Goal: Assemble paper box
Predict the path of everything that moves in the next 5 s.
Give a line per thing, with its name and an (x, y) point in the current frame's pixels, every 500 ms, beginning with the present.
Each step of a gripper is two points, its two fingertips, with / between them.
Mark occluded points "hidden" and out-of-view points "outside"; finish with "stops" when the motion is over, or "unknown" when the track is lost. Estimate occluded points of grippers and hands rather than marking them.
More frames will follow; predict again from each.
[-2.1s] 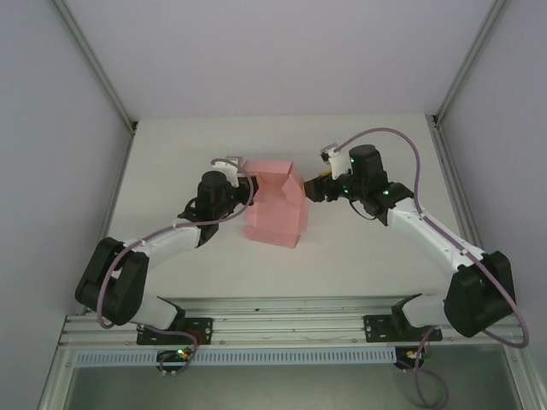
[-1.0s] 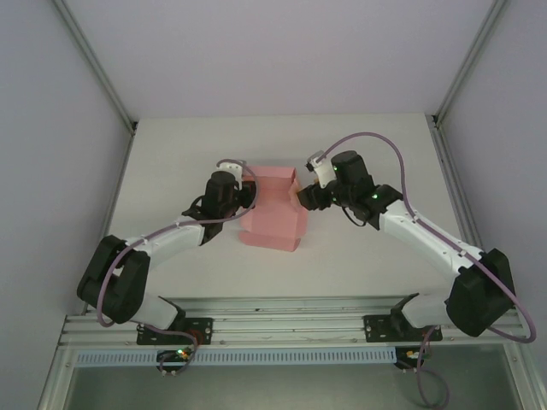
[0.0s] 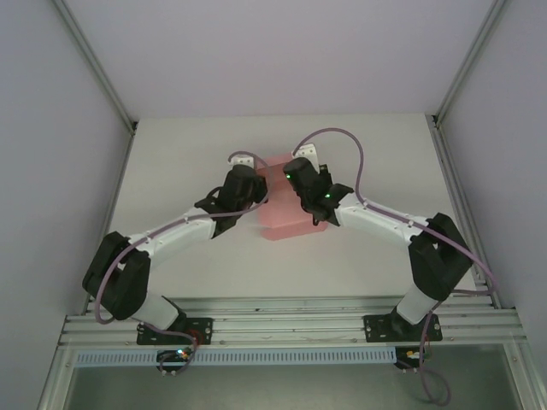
pink paper box: (290, 197) (287, 198) (280, 199) (260, 203) (252, 223) (261, 219) (263, 218) (262, 216) (256, 208) (254, 200) (275, 196)
robot's left gripper: (258, 176)/(259, 176) (255, 176)/(256, 176) (255, 176)/(255, 176) (253, 168)/(253, 168) (266, 197)/(266, 198) (276, 193)/(276, 205) (279, 162)/(285, 192) (186, 152)/(218, 156) (167, 187)/(199, 181) (166, 189)/(197, 182) (172, 185)/(202, 178)
robot's right gripper: (312, 166)/(313, 166) (311, 168)/(312, 168) (291, 181)/(320, 170) (328, 176)/(358, 175) (346, 201)/(376, 204) (349, 206)/(380, 209) (344, 209)/(374, 208) (288, 204)/(309, 185) (269, 205)/(276, 193) (279, 196)/(280, 195) (313, 211)/(315, 210)

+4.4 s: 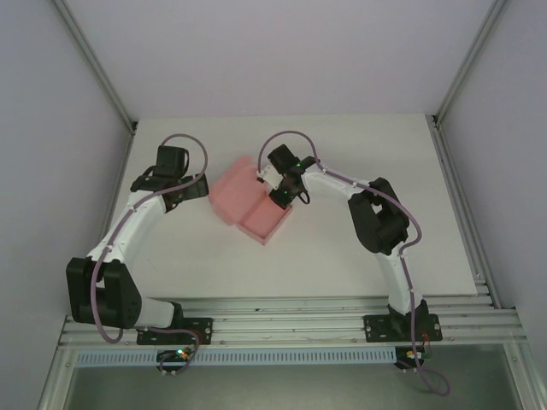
pink paper box: (250, 201) (270, 197) (291, 193) (291, 193) (293, 195) (292, 189) (291, 182) (289, 182) (286, 196) (284, 202) (284, 204)
robot's left gripper: (166, 189)/(198, 182) (168, 187)/(199, 179) (211, 177)/(239, 181) (250, 168)/(269, 177) (265, 176)/(271, 180) (267, 177)/(268, 177) (266, 158)/(267, 158) (266, 165)/(269, 166) (266, 179)/(269, 180) (265, 192)/(271, 193) (264, 196)/(272, 199)
robot's right gripper: (276, 197)/(276, 197) (312, 208)/(312, 208) (300, 197)/(325, 194) (306, 175)/(328, 165) (311, 175)/(319, 171) (315, 172)/(316, 171) (310, 158)/(312, 157) (307, 160)/(310, 160) (307, 181)/(310, 181) (303, 201)/(308, 201) (301, 205)/(311, 204)

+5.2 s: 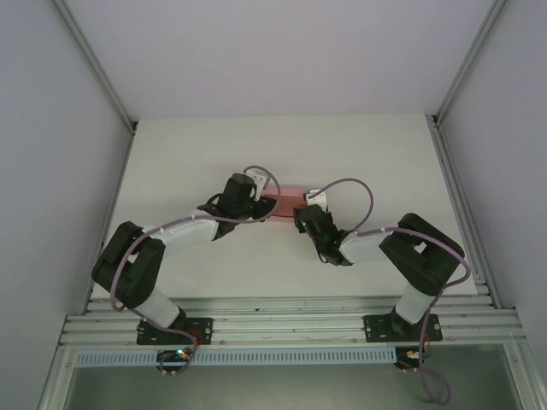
robot's left gripper: (262, 195)/(274, 198) (256, 194)/(283, 206) (242, 172)/(272, 180) (248, 178)/(274, 180) (257, 191)/(278, 192) (265, 196)/(278, 196) (267, 198)/(274, 197) (262, 196)/(265, 195) (257, 195)/(259, 194) (258, 194)/(259, 193) (255, 194)/(260, 190)
robot's right gripper: (299, 207)/(313, 205) (296, 216)/(325, 212) (310, 205)/(342, 198) (300, 175)/(330, 173) (302, 201)/(330, 200) (305, 199)/(333, 200) (306, 201)/(334, 204) (301, 198)/(327, 203) (297, 195)/(320, 202) (288, 193)/(304, 202) (289, 191)/(297, 196)

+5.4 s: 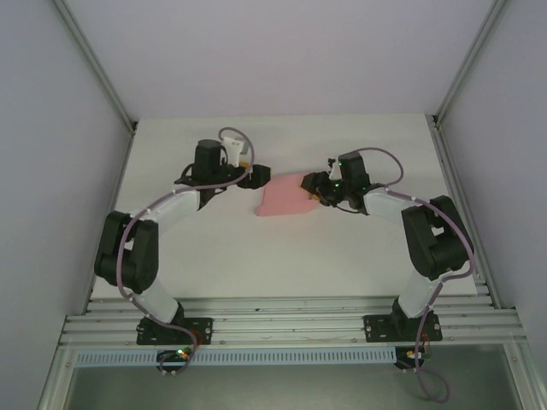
pink paper box: (288, 195) (294, 191) (300, 187) (304, 184) (299, 187) (291, 208) (288, 213) stops
robot's left gripper: (250, 163)/(272, 168) (286, 184)/(295, 214) (284, 171)/(292, 200) (288, 179)/(291, 193) (287, 183)/(290, 195) (281, 202)/(282, 213) (277, 208)/(279, 218) stops
robot's right gripper: (300, 184)/(308, 190) (317, 176)/(321, 186) (313, 179)/(316, 189) (315, 177)/(317, 189) (315, 171)/(319, 191) (337, 150)/(355, 156) (326, 183)/(341, 178) (312, 197)/(323, 192) (310, 195)/(317, 192) (311, 196)/(312, 196) (310, 195)/(310, 195)

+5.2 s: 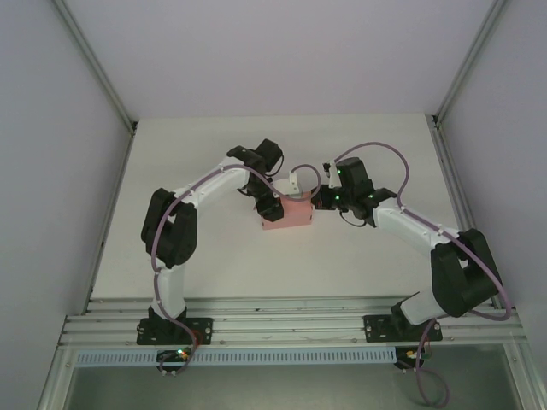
pink paper box: (286, 211) (286, 211) (281, 215) (278, 217) stops
robot's left gripper: (278, 206)/(281, 216) (278, 204)/(282, 215) (281, 192)/(288, 212) (259, 187)/(277, 210) (237, 201)/(254, 210) (238, 200)/(253, 208) (243, 200)/(251, 205) (249, 202)/(249, 202) (250, 201)/(251, 201) (251, 199)/(251, 199) (251, 207)/(253, 207)
robot's right gripper: (310, 195)/(310, 195) (310, 196)/(310, 196) (306, 198)/(306, 198) (302, 200)/(302, 200) (300, 200)/(300, 200) (300, 200)/(300, 200) (299, 201)/(299, 201) (298, 200)/(298, 200) (298, 201)/(298, 201) (298, 201)/(298, 201) (300, 206)/(300, 206)

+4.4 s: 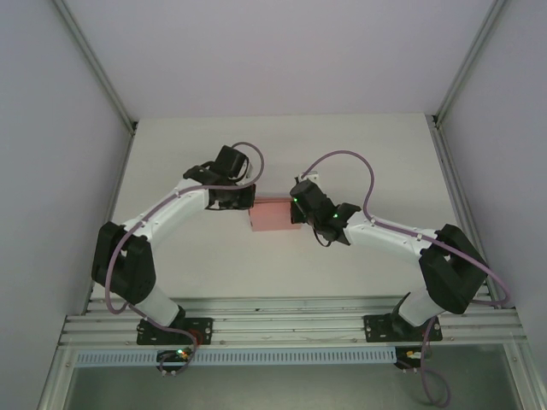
pink paper box: (275, 214) (277, 217) (277, 220) stops
robot's left gripper: (251, 200)/(251, 200) (252, 203)/(253, 203) (247, 213)/(255, 215) (249, 208)/(271, 215) (230, 197)/(259, 201) (232, 213)/(259, 215) (251, 215)/(261, 216) (256, 213)/(260, 214) (247, 202)/(269, 204) (200, 178)/(228, 173) (194, 202)/(222, 195)
robot's right gripper: (298, 201)/(298, 201) (300, 204)/(300, 204) (298, 208)/(299, 208) (287, 214)/(305, 208) (291, 192)/(322, 187) (299, 209)/(328, 206) (301, 209)/(324, 209) (302, 210)/(314, 209) (295, 207)/(322, 204) (267, 220)/(279, 192) (271, 229)/(273, 200)

